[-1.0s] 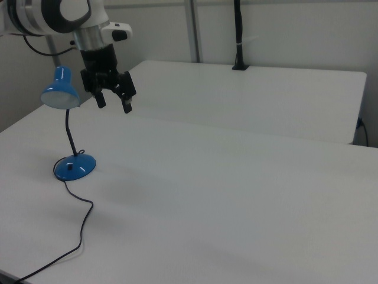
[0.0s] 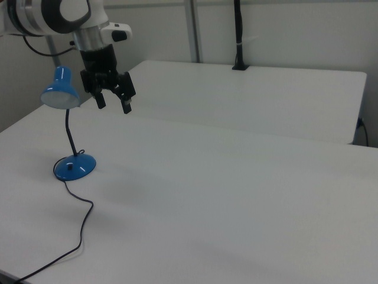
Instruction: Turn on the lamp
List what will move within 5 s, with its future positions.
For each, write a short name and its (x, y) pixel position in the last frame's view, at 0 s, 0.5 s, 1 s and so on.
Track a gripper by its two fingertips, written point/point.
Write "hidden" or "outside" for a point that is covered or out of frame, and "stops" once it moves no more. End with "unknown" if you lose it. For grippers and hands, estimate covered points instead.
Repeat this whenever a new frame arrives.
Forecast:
gripper: (128, 112)/(104, 108) (120, 115)/(111, 114) (114, 120)/(113, 120) (98, 144)/(98, 144) (74, 164)/(74, 164) (66, 172)/(66, 172) (69, 170)/(69, 170) (68, 164)/(68, 165) (70, 164)/(70, 164) (69, 173)/(69, 173) (86, 171)/(86, 171)

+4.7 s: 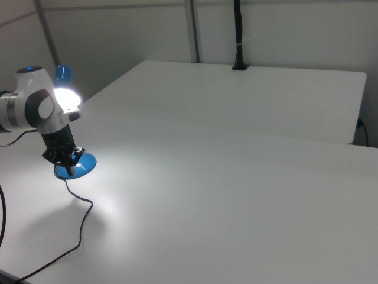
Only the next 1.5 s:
gripper: (73, 175)/(73, 175) (98, 158)/(97, 158) (113, 124)/(105, 123) (123, 112)/(99, 108)

